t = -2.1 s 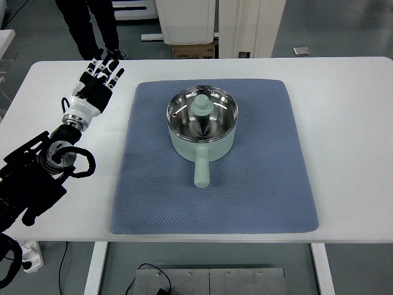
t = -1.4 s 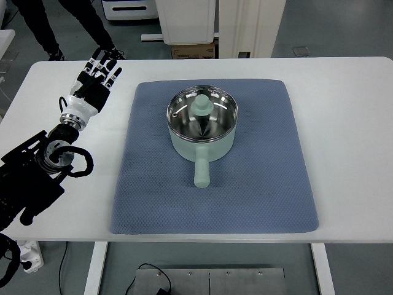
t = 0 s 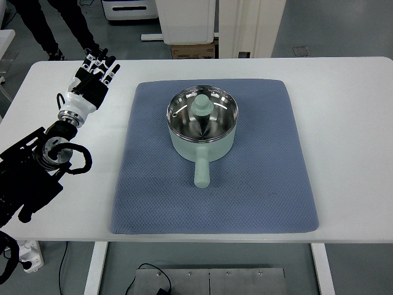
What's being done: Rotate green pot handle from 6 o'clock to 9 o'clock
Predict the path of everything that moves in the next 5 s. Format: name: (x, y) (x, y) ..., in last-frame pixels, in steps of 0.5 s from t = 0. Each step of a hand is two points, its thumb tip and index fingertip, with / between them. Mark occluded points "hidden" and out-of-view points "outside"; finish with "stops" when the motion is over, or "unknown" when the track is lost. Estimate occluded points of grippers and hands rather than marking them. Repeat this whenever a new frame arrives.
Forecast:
black and white robot hand: (114, 58)/(98, 45) (115, 41)/(93, 17) (143, 15)/(123, 0) (177, 37)/(179, 0) (203, 66)/(227, 2) (216, 96)/(263, 9) (217, 153)/(288, 93) (200, 175)/(272, 140) (181, 198)/(251, 181) (168, 206)/(235, 198) (157, 205)/(222, 199)

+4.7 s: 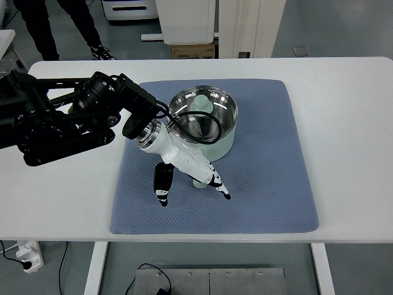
green pot with lid: (202, 128) (200, 128) (197, 127) (194, 126) (192, 125) (190, 123) (189, 120) stops
black and white robot hand: (165, 205)/(230, 198) (152, 205)/(216, 200) (137, 196)/(200, 193) (123, 188)/(184, 187) (111, 179)/(170, 180) (102, 169)/(160, 170) (93, 159)/(150, 155) (108, 178)/(167, 180) (178, 185)/(248, 160) (214, 79)/(255, 5) (163, 23)/(167, 1)

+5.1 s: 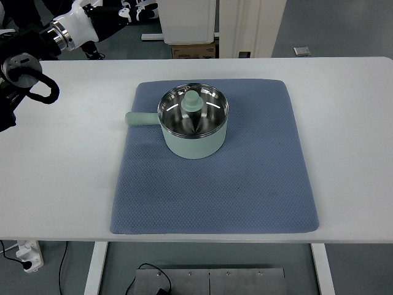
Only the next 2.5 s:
black and white robot hand: (155, 14)/(152, 0) (130, 29)/(119, 6) (112, 51)/(98, 35) (118, 63)/(104, 48) (124, 74)/(110, 61) (128, 84)/(115, 71)

